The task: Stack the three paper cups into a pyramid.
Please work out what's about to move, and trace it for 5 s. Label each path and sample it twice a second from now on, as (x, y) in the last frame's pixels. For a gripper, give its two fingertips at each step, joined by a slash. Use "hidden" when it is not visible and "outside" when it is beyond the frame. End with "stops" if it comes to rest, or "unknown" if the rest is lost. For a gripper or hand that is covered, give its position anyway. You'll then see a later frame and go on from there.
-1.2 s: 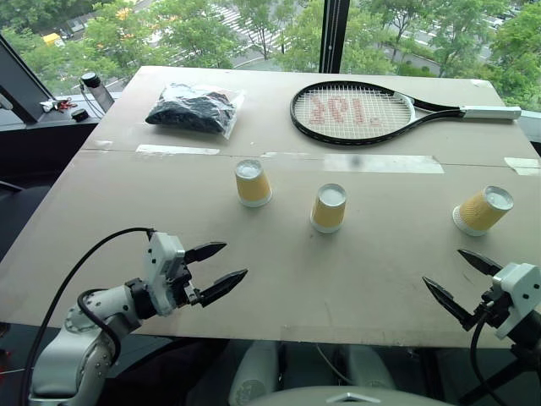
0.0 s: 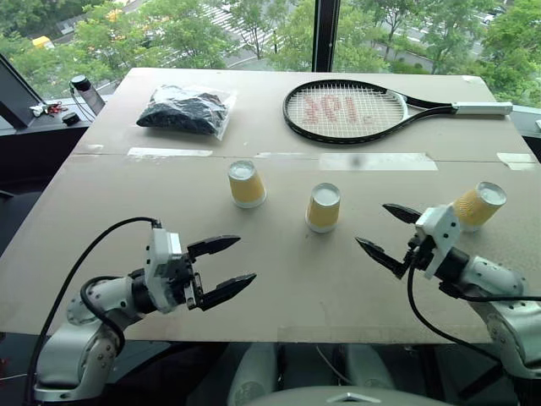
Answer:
yellow paper cup: (325, 208) (325, 208) (360, 200) (371, 205) (374, 208) stops
yellow paper cup: (249, 184) (249, 184) (249, 184) (249, 184) (249, 184) (260, 184) (280, 185) (300, 186) (332, 203) (338, 208) (340, 210)
left gripper: (241, 238)/(257, 274) (225, 243)/(242, 278) (220, 241)/(239, 277) (223, 236)/(241, 271) (209, 209)/(233, 235) (223, 188)/(248, 210) (260, 175)/(280, 197) (298, 162)/(313, 184) (334, 180)/(345, 204) (343, 183)/(353, 212) (335, 187)/(344, 221)
right gripper: (382, 205)/(355, 238) (334, 185)/(312, 211) (362, 175)/(341, 195) (374, 182)/(354, 197) (387, 185)/(363, 212) (399, 193)/(371, 229) (409, 205)/(379, 245) (419, 217)/(386, 261) (427, 229)/(391, 270) (444, 244)/(406, 281) (469, 232)/(426, 261)

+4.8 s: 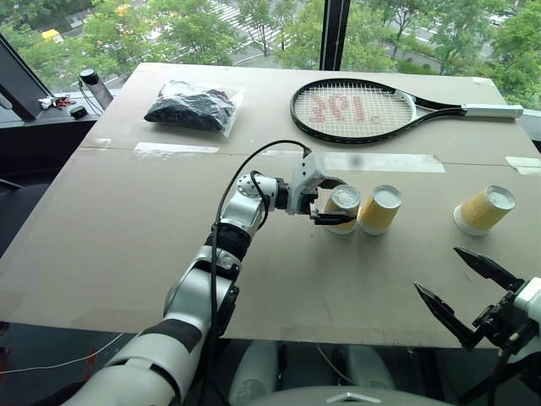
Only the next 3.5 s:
yellow paper cup: (481, 210) (481, 210) (481, 210) (483, 210) (469, 198) (398, 159) (383, 166) (368, 174)
left gripper: (347, 184)/(357, 217) (316, 190)/(326, 225) (296, 200)/(304, 241) (291, 202)/(301, 246) (283, 206)/(292, 250) (260, 214)/(267, 255) (255, 219)/(264, 260) (251, 225)/(262, 265)
right gripper: (453, 248)/(413, 282) (492, 209)/(446, 229) (519, 182)/(471, 189) (508, 184)/(474, 192) (486, 173)/(460, 184) (411, 127)/(383, 150) (395, 135)/(367, 162) (380, 143)/(351, 174)

